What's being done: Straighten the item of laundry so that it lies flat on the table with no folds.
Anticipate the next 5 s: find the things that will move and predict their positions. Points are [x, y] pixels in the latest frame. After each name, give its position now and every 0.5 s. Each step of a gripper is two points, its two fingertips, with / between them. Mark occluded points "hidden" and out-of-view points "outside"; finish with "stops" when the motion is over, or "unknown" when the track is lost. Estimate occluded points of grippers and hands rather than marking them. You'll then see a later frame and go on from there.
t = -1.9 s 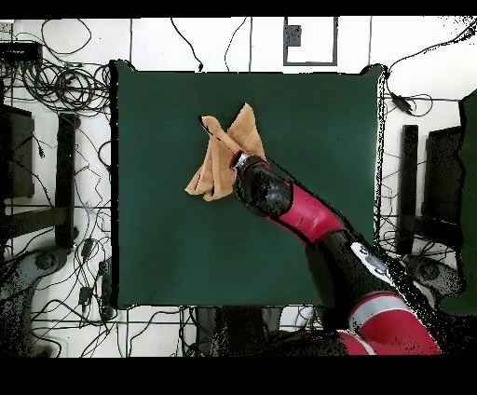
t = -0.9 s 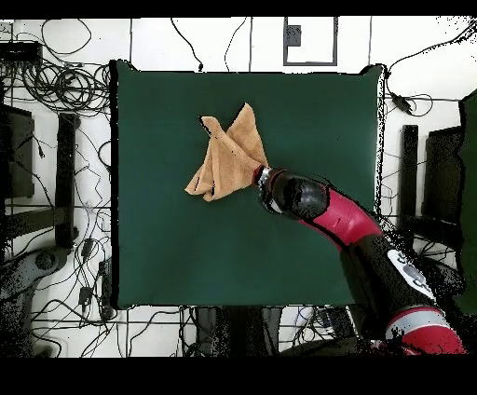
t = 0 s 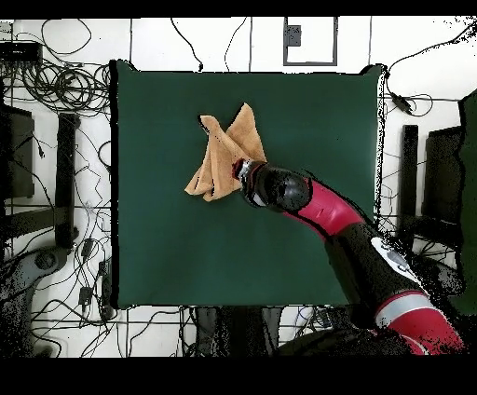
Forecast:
gripper: [238, 165]/[250, 170] [241, 162]/[253, 167] [239, 160]/[251, 166] [237, 158]/[248, 164] [239, 166]/[252, 170] [259, 169]/[273, 172] [296, 160]/[310, 165] [319, 153]/[332, 159] [300, 144]/[313, 150] [272, 143]/[284, 151] [256, 144]/[266, 153]

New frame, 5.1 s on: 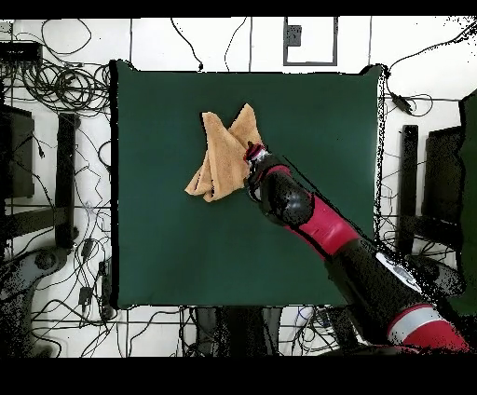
orange towel: [230, 156] [230, 156] [230, 156] [231, 157] [235, 158] [250, 157] [291, 163] [353, 173] [369, 177] [367, 176] [361, 176]
gripper: [254, 144]/[263, 154] [246, 147]/[255, 157] [240, 164]/[250, 173] [256, 175]/[266, 182] [260, 173]/[260, 174] [273, 170]/[273, 170] [328, 179]/[328, 179] [377, 187]/[378, 187] [385, 189]/[385, 190] [391, 196]/[391, 196] [375, 191]/[376, 192]

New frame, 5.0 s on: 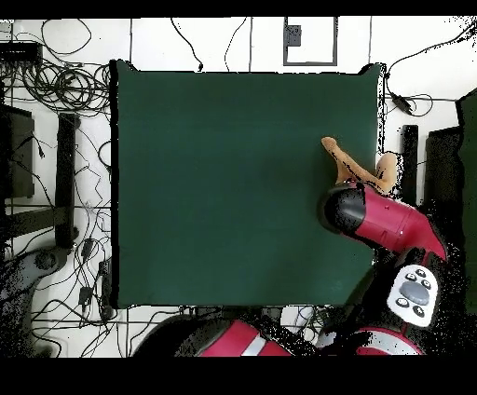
orange towel: [361, 176] [359, 174] [341, 172] [337, 172] [338, 172] [345, 180] stops
gripper: [375, 191]/[375, 191] [368, 188]/[369, 188] [348, 184]/[349, 184] [336, 184]/[345, 197] [341, 189]/[349, 203] [358, 187]/[366, 200] [364, 187]/[372, 201] [364, 184]/[372, 198] [371, 163]/[379, 176] [365, 153]/[373, 166] [360, 143]/[365, 156]

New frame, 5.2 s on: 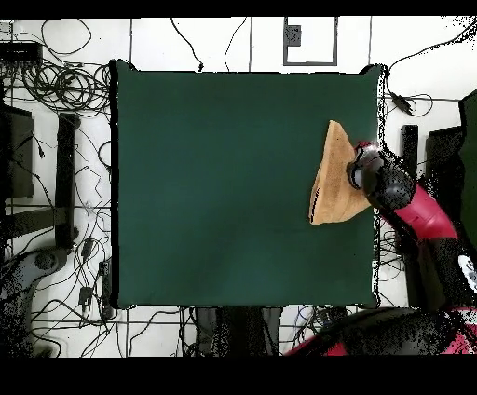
orange towel: [346, 180] [344, 180] [331, 183] [323, 186] [320, 186] [319, 191] [315, 198] [316, 203] [324, 207] [330, 209] [333, 210]
gripper: [364, 144]/[367, 157] [351, 143]/[353, 156] [320, 138]/[323, 151] [302, 141]/[305, 154] [294, 141]/[296, 153] [287, 148]/[290, 161] [269, 167]/[274, 180] [264, 179]/[271, 191] [272, 186]/[279, 198] [301, 194]/[310, 204] [310, 189]/[320, 199]

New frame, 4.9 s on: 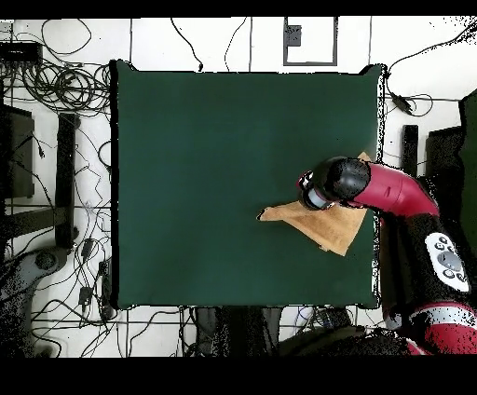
orange towel: [333, 210] [333, 209] [332, 208] [327, 210] [315, 217] [311, 219] stops
gripper: [309, 189]/[319, 199] [320, 179]/[330, 189] [323, 172]/[332, 183] [314, 186]/[322, 196] [301, 201]/[310, 212] [298, 205]/[307, 216] [300, 209]/[309, 220] [310, 220]/[320, 231] [325, 223]/[336, 234] [362, 188]/[372, 199] [373, 182]/[383, 193]

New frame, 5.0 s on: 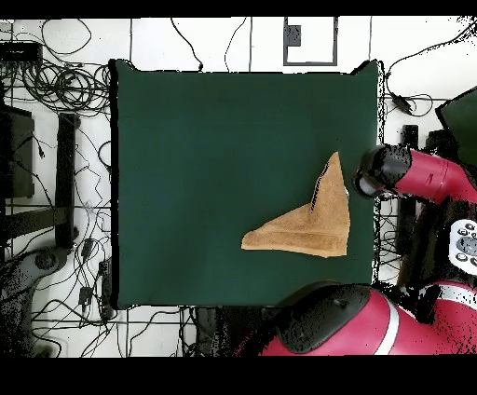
orange towel: [312, 221] [312, 221] [312, 221] [310, 219] [310, 219] [308, 219] [302, 217] [297, 218] [295, 218] stops
gripper: [373, 181]/[383, 192] [366, 203]/[376, 214] [349, 205]/[358, 216] [344, 201]/[352, 212] [343, 201]/[351, 213] [340, 200]/[347, 212] [328, 196]/[334, 209] [321, 196]/[326, 209] [318, 197]/[322, 210] [318, 197]/[321, 211] [314, 198]/[316, 212]

